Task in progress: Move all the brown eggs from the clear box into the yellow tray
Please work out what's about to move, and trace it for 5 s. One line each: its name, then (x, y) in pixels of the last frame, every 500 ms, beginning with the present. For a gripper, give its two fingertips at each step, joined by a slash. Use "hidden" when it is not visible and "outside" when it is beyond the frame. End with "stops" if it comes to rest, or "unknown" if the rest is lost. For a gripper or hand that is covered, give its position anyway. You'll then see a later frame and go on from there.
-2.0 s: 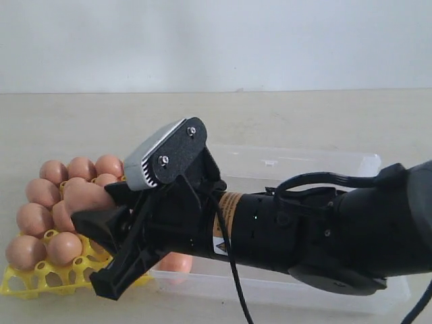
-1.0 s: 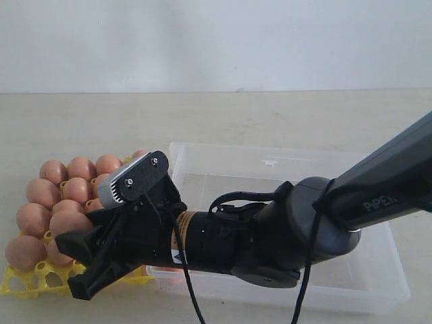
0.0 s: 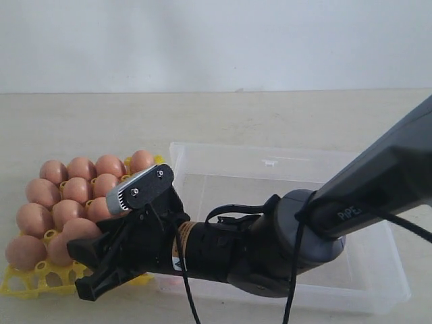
brown egg: (82, 235) (79, 227) (90, 222) (90, 227) (88, 229) (87, 230) (91, 237) (93, 242) stops
robot's right gripper: (70, 249)/(98, 228) (66, 241)/(95, 221) (76, 235)/(104, 216) (79, 242)/(107, 222) (77, 242)/(105, 222) (75, 245)/(103, 224) (71, 249)/(107, 221) (71, 240)/(109, 212) (123, 205)/(163, 176) (182, 220)/(223, 196) (162, 247)/(207, 230)

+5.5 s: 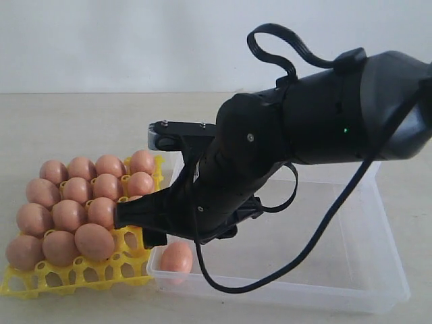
brown egg: (95, 242) (95, 242) (95, 242) (93, 242) (91, 243) (87, 244) (86, 244) (84, 244) stops
brown egg: (176, 262) (176, 262) (176, 262) (174, 261) (172, 259) (170, 257) (168, 251) (129, 198) (106, 174) (121, 201) (116, 217)
clear plastic box: (278, 229) (278, 229) (278, 229) (276, 229) (274, 228) (271, 229) (270, 229) stops
robot's right gripper: (144, 241)/(192, 236) (156, 227)/(203, 233) (165, 241)/(211, 249) (156, 251)/(203, 261) (155, 255)/(200, 265) (153, 256)/(197, 266) (153, 251)/(187, 260) (124, 210)/(160, 195) (87, 190)/(121, 170) (102, 217)/(134, 195) (97, 232)/(129, 208)

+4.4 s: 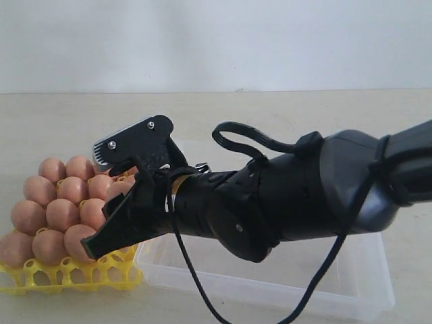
brown egg: (122, 198) (117, 217) (113, 218) (109, 212) (110, 219) (111, 226) (117, 233) (124, 239) stops
robot's right gripper: (104, 214)/(137, 194) (99, 235)/(132, 211) (98, 236)/(129, 212) (93, 229)/(125, 205) (95, 237)/(126, 212) (94, 243)/(125, 218) (98, 249)/(129, 224) (94, 251)/(132, 220) (77, 208)/(121, 174) (129, 185)/(146, 171) (184, 246)/(184, 246)

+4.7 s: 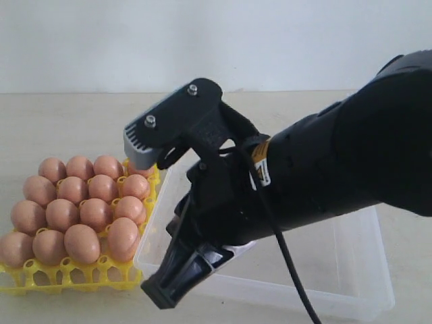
robot's right gripper: (172, 231)/(172, 230) (184, 244)/(184, 244) (196, 220)/(196, 220) (241, 177)/(241, 177) (296, 210)/(296, 210) (341, 223)/(341, 223) outside outside outside stops

